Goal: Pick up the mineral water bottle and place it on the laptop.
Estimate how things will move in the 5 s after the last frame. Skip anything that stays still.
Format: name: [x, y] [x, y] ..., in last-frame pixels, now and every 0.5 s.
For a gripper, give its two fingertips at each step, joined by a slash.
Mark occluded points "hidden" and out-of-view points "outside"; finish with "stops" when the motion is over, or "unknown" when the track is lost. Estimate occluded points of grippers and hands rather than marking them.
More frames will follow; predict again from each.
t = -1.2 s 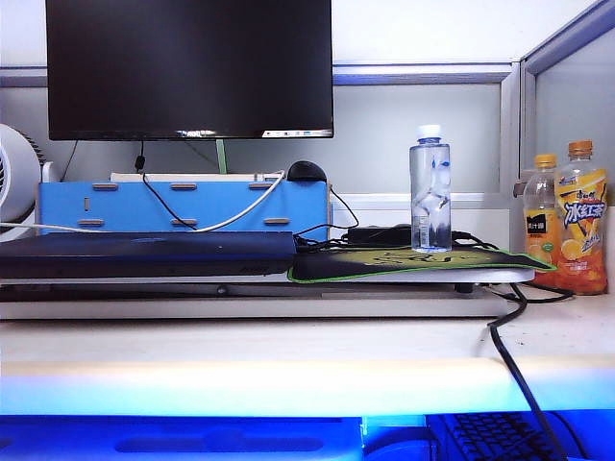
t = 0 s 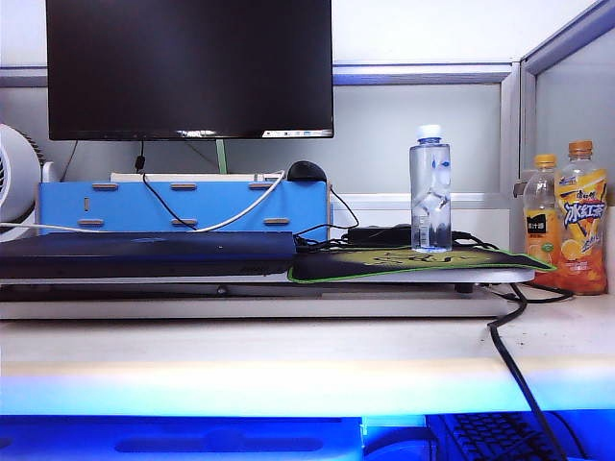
clear mineral water bottle with white cap: [430, 189] [430, 189] [430, 189] [430, 189] [430, 189] [430, 188] [429, 187] [385, 151] [291, 81] [218, 103] [224, 162]
robot's right gripper: outside [499, 95]/[501, 97] [423, 106]/[467, 127] [416, 153]/[468, 151] [401, 170]/[450, 166] [400, 187]/[448, 181] [423, 181]/[438, 179] [402, 114]/[418, 113] [281, 65]/[296, 68] [215, 100]/[232, 103] [217, 151]/[234, 154]

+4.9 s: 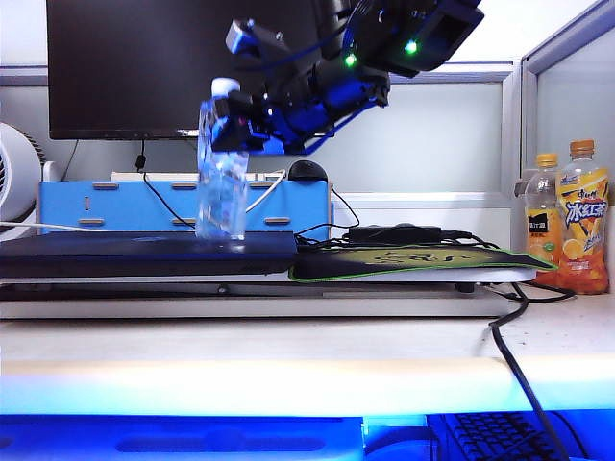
robot's right gripper: [217, 149]/[233, 151] [197, 131]/[245, 138] outside outside outside outside outside outside outside outside outside

